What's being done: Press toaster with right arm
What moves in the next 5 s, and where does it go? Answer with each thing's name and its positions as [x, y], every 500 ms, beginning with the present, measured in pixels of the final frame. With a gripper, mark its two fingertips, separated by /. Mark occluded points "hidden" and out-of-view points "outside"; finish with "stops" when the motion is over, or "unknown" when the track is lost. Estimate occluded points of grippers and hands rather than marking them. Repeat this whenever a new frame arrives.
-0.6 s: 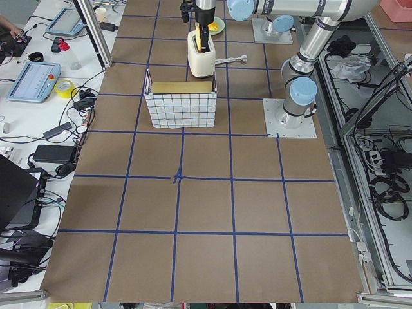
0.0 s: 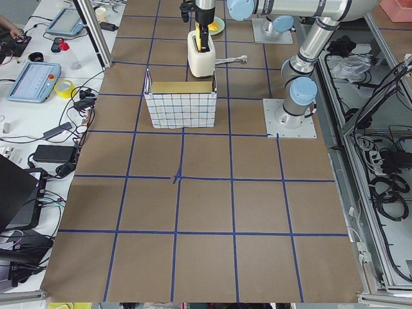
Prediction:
left gripper: [198, 24]/[198, 24] [198, 24]/[198, 24] [198, 24]/[198, 24] [198, 24]/[198, 24] [198, 26]/[198, 26] [198, 28]/[198, 28] [198, 30]/[198, 30] [198, 33]/[198, 33] [198, 35]/[198, 35] [198, 38]/[198, 38] [198, 40]/[198, 40]

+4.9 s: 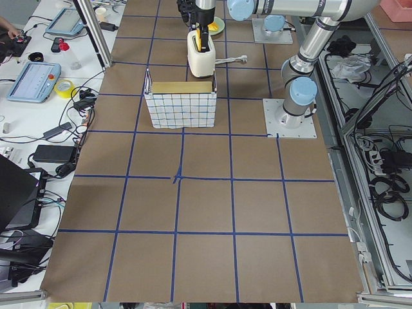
left gripper: [198, 40]/[198, 40] [198, 41]/[198, 41] [198, 42]/[198, 42] [198, 41]/[198, 41] [198, 36]/[198, 36] [198, 30]/[198, 30] [198, 28]/[198, 28] [198, 26]/[198, 26] stops

